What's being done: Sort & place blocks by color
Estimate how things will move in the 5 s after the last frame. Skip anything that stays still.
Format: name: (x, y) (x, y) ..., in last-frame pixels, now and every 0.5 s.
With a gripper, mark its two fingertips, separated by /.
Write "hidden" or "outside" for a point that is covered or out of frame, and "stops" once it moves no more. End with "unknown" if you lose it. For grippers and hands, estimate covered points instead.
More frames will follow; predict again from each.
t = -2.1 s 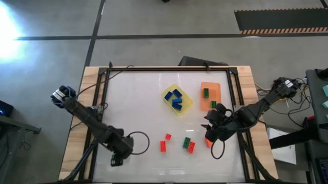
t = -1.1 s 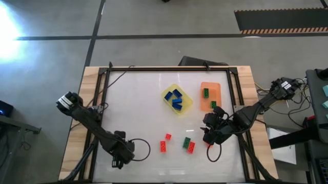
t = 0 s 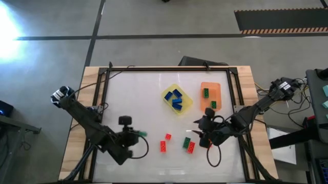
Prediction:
green block: (142, 134) (166, 128) (168, 125) (171, 121) (175, 117) (179, 113) hidden hidden (213, 92) stops
robot's left gripper: (140, 133)/(140, 135) (164, 127)/(164, 129) (166, 124)/(166, 126) (168, 123)/(169, 126) (170, 123)/(170, 126) (168, 119)/(170, 129) (167, 116)/(169, 126) stops
robot's right gripper: (192, 130)/(194, 123) (182, 137)/(182, 128) (174, 132)/(174, 123) (171, 129)/(171, 120) (171, 126)/(171, 123) (177, 114)/(178, 111) (212, 90)/(215, 89) (209, 91)/(216, 89) (196, 113)/(200, 109) (204, 144)/(208, 139) (208, 144)/(212, 139)

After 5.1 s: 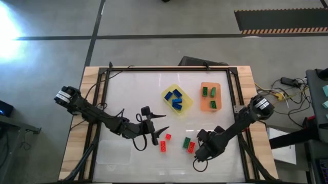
orange block: hidden hidden hidden hidden hidden (187, 134) (187, 134) (186, 134) (186, 133) (159, 140) hidden
robot's left gripper: (166, 116)/(169, 126) (166, 116)/(169, 126) (166, 117)/(169, 127) (167, 119)/(170, 129) (170, 125)/(171, 135) (175, 124)/(176, 135) (186, 128)/(187, 139) (186, 131)/(187, 135) (186, 131)/(187, 134) (165, 139)/(165, 142) (125, 151)/(125, 154)
robot's right gripper: (208, 144)/(212, 139) (206, 145)/(210, 141) (207, 143)/(208, 141) (196, 131)/(197, 129) (188, 139)/(188, 136) (185, 137)/(184, 134) (185, 137)/(184, 133) (185, 136)/(184, 133) (186, 139)/(184, 130) (192, 136)/(190, 126) (190, 137)/(189, 128)

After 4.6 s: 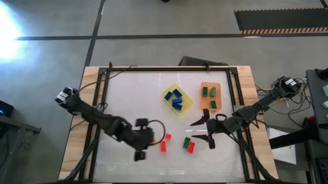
orange block: (152, 142) hidden hidden hidden (118, 150) stops
robot's left gripper: (154, 141)/(154, 144) (124, 152)/(123, 155) (122, 149)/(122, 154) (131, 151)/(131, 158) (158, 146)/(156, 153) (161, 146)/(158, 152) (167, 148)/(162, 152) (170, 145)/(165, 148) (169, 145)/(164, 148) (170, 145)/(161, 149) (170, 145)/(161, 149)

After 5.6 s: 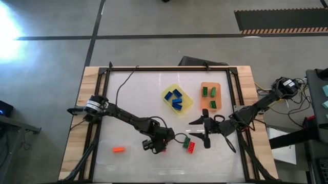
long red block: (163, 146) (163, 146) (161, 148) hidden hidden hidden (122, 154) stops
robot's left gripper: (167, 145)/(160, 148) (165, 146)/(161, 148) (165, 147)/(162, 150) (145, 147)/(143, 152) (118, 149)/(118, 154) (119, 153)/(119, 159) (123, 153)/(123, 160) (146, 142)/(144, 150) (162, 133)/(161, 141) (170, 135)/(169, 143) (172, 133)/(170, 142)

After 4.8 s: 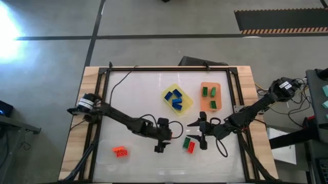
small red block: (168, 136) (168, 136) hidden hidden hidden hidden hidden hidden (106, 150) stops
robot's left gripper: (172, 134)/(171, 143) (171, 133)/(170, 141) (170, 135)/(170, 139) (167, 139)/(166, 143) (142, 139)/(142, 143) (106, 152)/(107, 156) (105, 148)/(105, 154) (107, 150)/(108, 158) (131, 139)/(131, 148) (146, 129)/(147, 137) (148, 125)/(149, 133)
robot's right gripper: (187, 135)/(187, 127) (187, 135)/(187, 127) (187, 135)/(187, 127) (187, 135)/(187, 127) (187, 135)/(187, 127) (187, 135)/(187, 127) (187, 135)/(187, 127) (187, 135)/(187, 127) (187, 135)/(188, 127) (189, 134)/(189, 131) (186, 139)/(186, 139)

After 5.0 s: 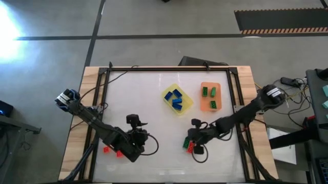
dark green block: (187, 143) (182, 137) (181, 136) (181, 136) (181, 137) (180, 138) (179, 131) (198, 100) (201, 102) (204, 104) (204, 104)
robot's right gripper: (186, 139)/(186, 139) (180, 135)/(180, 135) (179, 141)/(179, 140) (183, 140)/(179, 131) (182, 139)/(178, 130) (182, 139)/(179, 134) (182, 134)/(181, 130) (198, 105)/(200, 101) (207, 100)/(211, 99) (204, 101)/(210, 99) (198, 105)/(203, 102)

